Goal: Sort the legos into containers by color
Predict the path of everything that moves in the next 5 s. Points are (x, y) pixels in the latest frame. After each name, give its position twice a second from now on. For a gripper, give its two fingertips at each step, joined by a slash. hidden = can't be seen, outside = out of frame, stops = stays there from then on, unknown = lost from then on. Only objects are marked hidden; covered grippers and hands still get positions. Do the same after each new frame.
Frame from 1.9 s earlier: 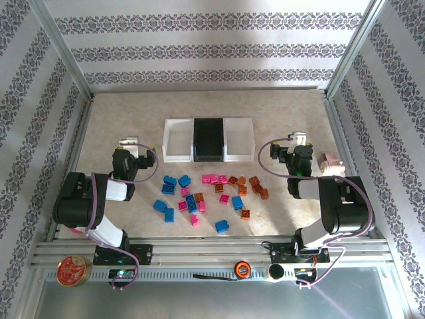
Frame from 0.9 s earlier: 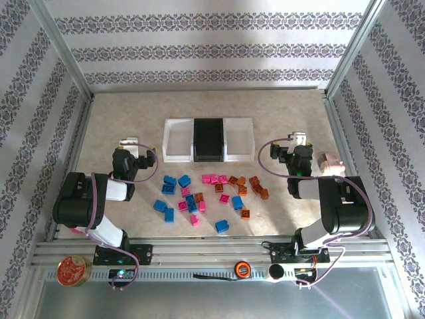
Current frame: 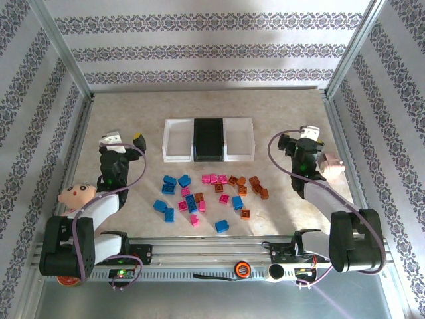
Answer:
orange lego brick: (264, 194) (264, 194) hidden hidden hidden hidden hidden (234, 148) hidden hidden (235, 150)
robot's left gripper: (113, 138)/(137, 134) (116, 142)/(131, 130) (133, 148)/(143, 137) (133, 152)/(141, 140) (138, 148)/(146, 137) (139, 150)/(149, 139) (141, 151)/(151, 140) (143, 161)/(155, 150) (148, 166)/(166, 161) (159, 180)/(177, 179) (160, 180)/(176, 181)
robot's right gripper: (289, 134)/(312, 140) (288, 144)/(304, 159) (264, 182)/(281, 189) (260, 194)/(273, 197) (260, 194)/(271, 196) (262, 196)/(269, 198) (248, 162)/(255, 163) (230, 139)/(237, 139) (229, 142)/(244, 142) (233, 164)/(247, 164) (233, 161)/(247, 161)

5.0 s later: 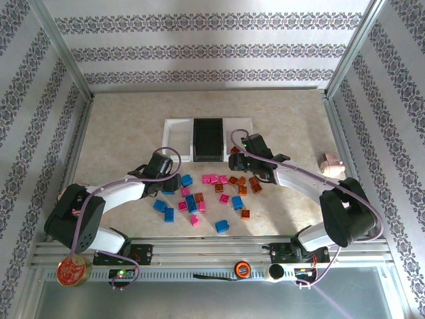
orange lego brick: (256, 188) (256, 188) (256, 188) (256, 188) (256, 188) hidden hidden hidden hidden hidden (241, 140)
robot's left gripper: (160, 180)/(176, 181) (165, 174)/(175, 175) (189, 135)/(199, 135) (203, 132)/(217, 133) (195, 126)/(214, 128) (166, 162)/(188, 164) (160, 162)/(182, 163) (157, 161)/(180, 162) (156, 167)/(178, 167) (150, 172)/(173, 170) (154, 187)/(174, 185)
robot's right gripper: (233, 161)/(247, 161) (234, 161)/(248, 161) (237, 166)/(251, 166) (244, 167)/(259, 168) (246, 173)/(261, 174) (251, 188)/(266, 190) (251, 189)/(262, 189) (253, 178)/(260, 178) (233, 142)/(239, 142) (230, 138)/(244, 139) (231, 151)/(245, 152)

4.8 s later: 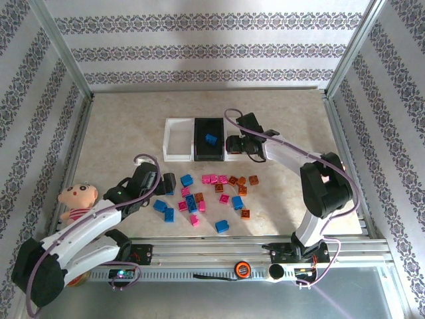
blue lego brick: (167, 190) hidden hidden hidden hidden (211, 136) (211, 135) (212, 135) (212, 134) (212, 134) hidden
blue lego brick: (222, 227) (222, 227) (222, 227) (222, 227) (222, 227) (222, 227) hidden hidden hidden hidden (204, 146)
robot's left gripper: (151, 180)/(171, 178) (158, 192)/(175, 192) (159, 191)/(171, 191) (186, 152)/(196, 153) (212, 131)/(223, 131) (212, 127)/(229, 128) (180, 148)/(201, 149) (165, 160)/(187, 160) (160, 160)/(183, 159) (156, 164)/(178, 163) (156, 168)/(178, 167)
robot's right gripper: (230, 146)/(244, 146) (232, 151)/(246, 151) (233, 152)/(247, 153) (237, 162)/(251, 164) (241, 168)/(255, 169) (239, 184)/(253, 184) (223, 217)/(237, 210) (212, 228)/(227, 217) (218, 227)/(224, 222) (209, 158)/(217, 155) (200, 142)/(211, 140)

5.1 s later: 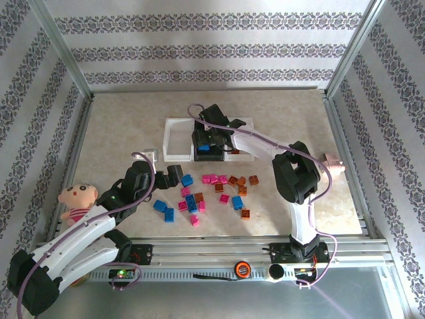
long blue lego brick: (191, 203) (191, 203) (191, 203) (191, 203) (191, 203) (190, 201) (189, 201) (190, 201) (190, 201) (192, 197) (193, 194)
robot's left gripper: (157, 169)/(179, 168) (160, 176)/(180, 175) (174, 197)/(189, 201) (173, 201)/(189, 205) (174, 204)/(187, 207) (170, 201)/(185, 204) (172, 205)/(188, 209) (170, 209)/(184, 212) (170, 208)/(184, 212) (174, 199)/(187, 203) (171, 200)/(184, 203)
robot's right gripper: (198, 139)/(212, 137) (206, 145)/(221, 142) (222, 166)/(237, 164) (224, 164)/(239, 162) (224, 164)/(239, 162) stops

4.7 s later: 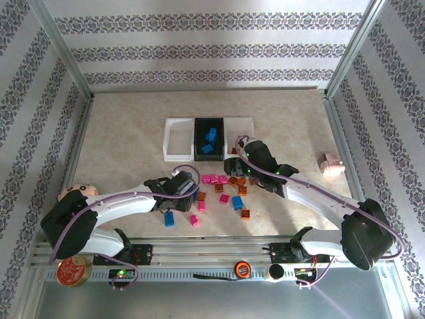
pink lego brick: (194, 220) (194, 220) (194, 220) (194, 220) (194, 220) hidden hidden hidden hidden hidden (178, 134)
robot's left gripper: (175, 199)/(187, 202) (169, 205)/(182, 208) (175, 203)/(182, 205) (182, 150)/(188, 150) (178, 136)/(191, 135) (158, 135)/(180, 131) (140, 146)/(164, 143) (137, 150)/(161, 146) (135, 158)/(158, 153) (137, 164)/(158, 158) (146, 169)/(165, 164)
robot's right gripper: (227, 163)/(242, 162) (227, 163)/(242, 162) (227, 164)/(242, 164) (229, 167)/(244, 167) (227, 178)/(242, 176) (198, 214)/(211, 204) (190, 225)/(198, 216) (193, 222)/(197, 218) (183, 165)/(187, 163) (172, 140)/(184, 137) (186, 151)/(200, 148)

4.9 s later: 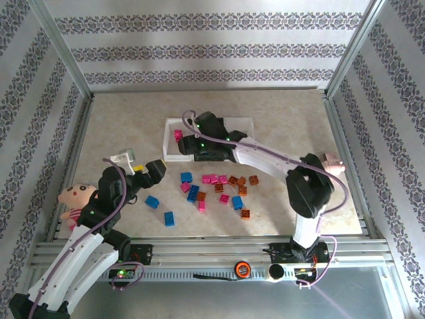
blue lego brick: (169, 219) hidden hidden hidden hidden hidden (215, 148) (215, 148) (215, 148) (215, 148) hidden
robot's left gripper: (144, 167)/(163, 162) (158, 202)/(175, 202) (161, 217)/(177, 219) (165, 217)/(176, 219) (179, 201)/(186, 202) (206, 148)/(212, 148) (206, 136)/(219, 137) (186, 148)/(207, 148) (168, 167)/(188, 167) (161, 168)/(182, 167) (158, 175)/(179, 173)
robot's right gripper: (181, 145)/(194, 142) (205, 173)/(219, 170) (211, 173)/(224, 170) (217, 173)/(231, 170) (229, 169)/(243, 167) (237, 172)/(251, 171) (238, 175)/(253, 175) (234, 192)/(250, 190) (230, 202)/(244, 199) (234, 199)/(241, 198) (206, 150)/(212, 149)

